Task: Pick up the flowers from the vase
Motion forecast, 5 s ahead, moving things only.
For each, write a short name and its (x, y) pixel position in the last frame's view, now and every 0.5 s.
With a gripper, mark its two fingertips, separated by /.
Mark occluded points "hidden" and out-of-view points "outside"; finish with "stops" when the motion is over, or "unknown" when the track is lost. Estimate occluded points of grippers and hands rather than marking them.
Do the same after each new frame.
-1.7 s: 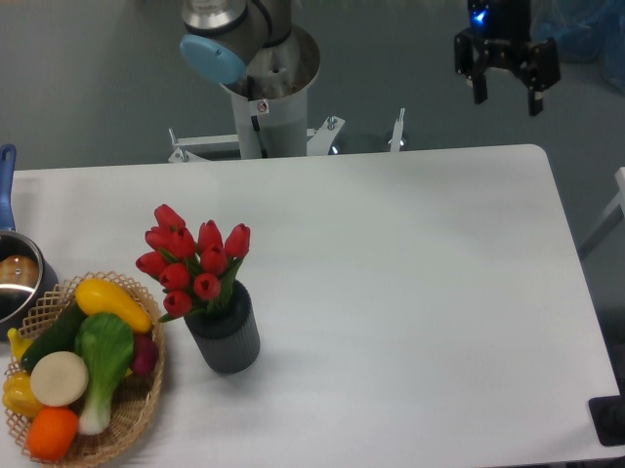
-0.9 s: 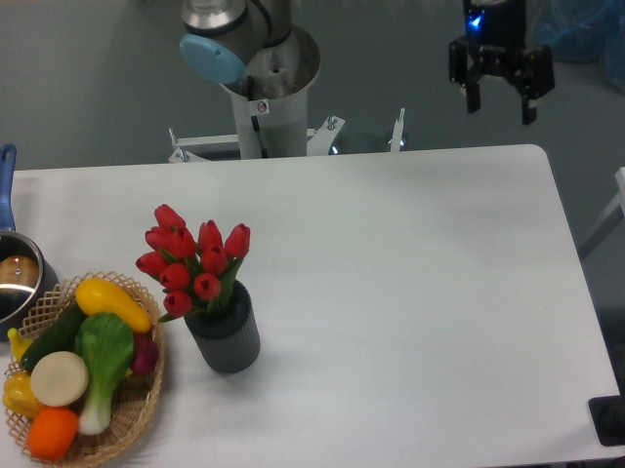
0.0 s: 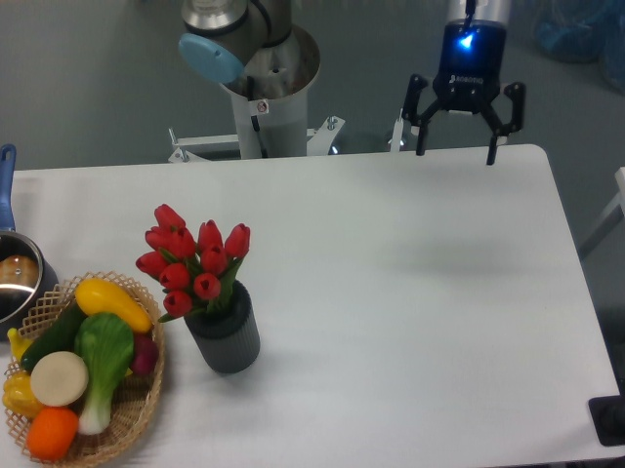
gripper: (488, 163)/(423, 154) (444, 192)/(382, 176) (410, 212)/(351, 189) (391, 223)/(333, 195) (357, 243)/(307, 212) (314, 269)/(271, 232) (281, 284)/(244, 243) (266, 297)/(232, 254) (245, 308)/(213, 262) (236, 312)/(205, 265) (231, 314)/(201, 267)

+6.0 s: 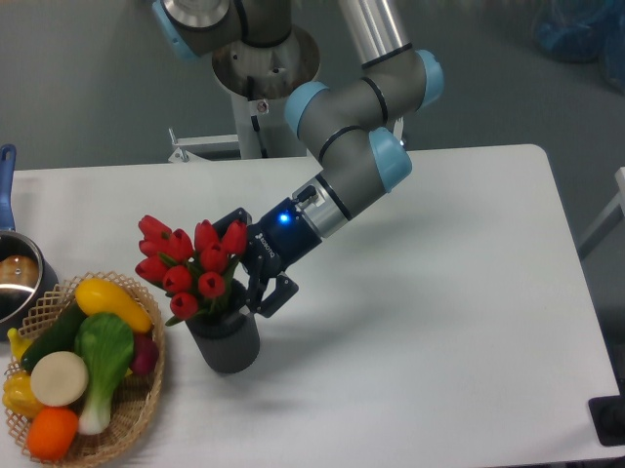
red tulip bouquet: (196, 274) (188, 281) (181, 287) (178, 285) (175, 272) (172, 256) (173, 232) (178, 206) (189, 187) (255, 168) (340, 161)
gripper: (226, 317)/(198, 270) (214, 327)/(189, 279) (202, 320)/(186, 289) (197, 313)/(188, 295) (197, 309)/(188, 292) (188, 288)/(177, 270) (183, 267)/(171, 249) (186, 249)/(173, 229) (201, 228)/(185, 207) (247, 210)/(228, 191) (374, 206)/(349, 191)

